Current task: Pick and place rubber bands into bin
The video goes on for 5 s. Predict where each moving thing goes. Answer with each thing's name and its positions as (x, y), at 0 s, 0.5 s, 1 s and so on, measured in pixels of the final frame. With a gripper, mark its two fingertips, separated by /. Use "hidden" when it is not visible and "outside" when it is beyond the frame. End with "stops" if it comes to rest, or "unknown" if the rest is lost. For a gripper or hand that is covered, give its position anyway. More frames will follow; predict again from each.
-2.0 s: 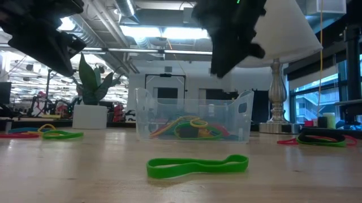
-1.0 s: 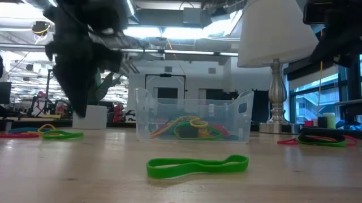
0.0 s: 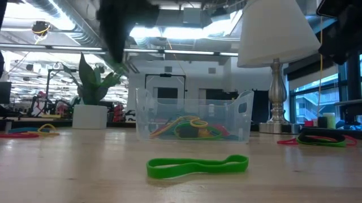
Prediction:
green rubber band: (115, 64) (158, 81) (183, 108) (185, 118) stops
red rubber band: (317, 140) (317, 140) (317, 140) (317, 140) (317, 140) (317, 140) (317, 140) (317, 140) (318, 139) (310, 131) (266, 93)
robot's left gripper: (119, 64)/(119, 64) (175, 54)/(175, 54) (187, 107)/(187, 107) (190, 99)/(193, 98) (191, 73)/(192, 71) (171, 59)/(171, 59) (117, 63)/(117, 63) (112, 60)/(112, 59) (113, 59)/(113, 59) (115, 57)/(115, 57) (116, 57)/(116, 56)
robot's right gripper: (325, 53)/(324, 54) (326, 56)/(325, 58) (326, 56)/(325, 58) (326, 56)/(325, 58) (324, 51)/(323, 53) (317, 63)/(317, 64) (352, 98)/(352, 98) outside/(352, 133) (353, 152)/(348, 150) (356, 119)/(356, 119) (304, 41)/(304, 41)

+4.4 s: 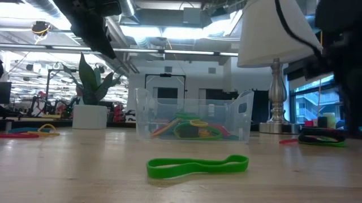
red rubber band: (319, 139) (275, 101) (231, 63) (204, 73) (191, 103) (189, 114) (190, 116) stops
robot's left gripper: (115, 58)/(115, 58) (116, 57)/(116, 56) (116, 56)/(116, 56) (108, 56)/(108, 56) (92, 61)/(92, 61) (89, 61)/(89, 61) (88, 61)/(88, 61) (86, 60)/(86, 60) (99, 33)/(99, 33) (162, 25)/(161, 24) (192, 122)/(190, 118)
robot's right gripper: (354, 133)/(354, 133) (318, 55)/(318, 55) (245, 11)/(245, 11) (206, 51)/(206, 51) (185, 104)/(185, 105) (184, 101)/(187, 104) (212, 76)/(218, 81) (249, 25)/(250, 26) (345, 15)/(345, 15) outside outside

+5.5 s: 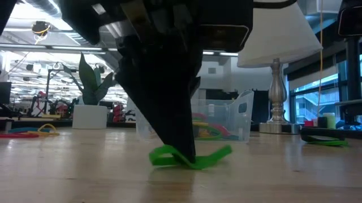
green rubber band: (190, 158) (194, 90) (195, 75) (192, 114) (194, 117) stops
robot's left gripper: (184, 166)/(183, 169) (191, 59)/(191, 58) (192, 79)/(192, 79) (196, 123)/(196, 123) (199, 107)/(199, 106) (196, 53)/(197, 52) (162, 58)/(162, 58) (96, 49)/(96, 49) (62, 39)/(62, 39) (64, 41)/(64, 40) (70, 41)/(70, 41)
robot's right gripper: outside outside (348, 76)/(348, 76) (324, 77)/(324, 77) (320, 85)/(320, 85) (319, 91)/(319, 92) (307, 80)/(306, 81) (282, 51)/(283, 51) (275, 52)/(276, 53) (280, 56)/(280, 57) outside

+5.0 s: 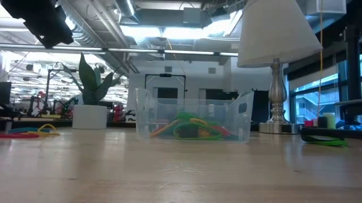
thin red rubber band: hidden hidden hidden hidden hidden hidden (206, 43) (196, 91) (198, 94) (199, 101) (196, 114)
robot's left gripper: (70, 41)/(70, 41) (76, 43)/(76, 43) (76, 43)/(76, 42) (76, 43)/(76, 43) (82, 42)/(82, 42) (81, 42)/(81, 42) (81, 43)/(81, 43) (80, 43)/(80, 43) (86, 43)/(86, 43) (94, 43)/(94, 43) (98, 43)/(98, 43)
robot's right gripper: outside outside outside outside outside outside (189, 35)/(189, 35) (189, 105)/(189, 105) (195, 87)/(197, 89) (204, 34)/(204, 41) (230, 75)/(230, 78)

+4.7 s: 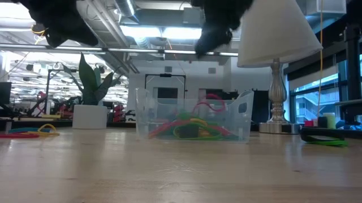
blue rubber band: hidden hidden hidden hidden hidden hidden (165, 113) (176, 110) (186, 108) (192, 109) (194, 113)
robot's left gripper: (97, 44)/(97, 43) (102, 47)/(102, 46) (132, 64)/(133, 64) (167, 85)/(168, 85) (171, 117)/(174, 118) (166, 131)/(168, 132) (167, 110)/(167, 110) (188, 59)/(188, 59) (193, 81)/(193, 81) (186, 115)/(188, 115) (181, 76)/(185, 75)
robot's right gripper: (196, 52)/(198, 57) (252, 50)/(251, 54) (295, 60)/(295, 60) (289, 64)/(289, 64) (281, 65)/(281, 66) (279, 65)/(279, 65) (279, 65)/(279, 66) (281, 68)/(281, 69) (284, 71)/(285, 72) (287, 72)/(287, 73) (288, 74)/(288, 75)

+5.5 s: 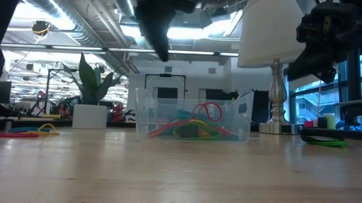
green rubber band: hidden hidden hidden hidden hidden hidden (230, 39) (228, 58) (224, 89) (219, 115) (215, 126)
robot's left gripper: (165, 62)/(165, 62) (112, 72)/(112, 72) (66, 84)/(66, 84) (56, 84)/(56, 84) (57, 84)/(57, 84) (64, 79)/(64, 78) (67, 75)/(67, 75) (72, 73)/(72, 73) (72, 73)/(72, 73) (66, 77)/(66, 77) (43, 93)/(44, 92)
robot's right gripper: (287, 73)/(287, 74) (266, 55)/(266, 55) (315, 54)/(315, 54) outside outside outside (276, 19)/(276, 19) (215, 65)/(215, 65) (217, 100)/(218, 101) (229, 83)/(230, 84) (264, 53)/(265, 56)

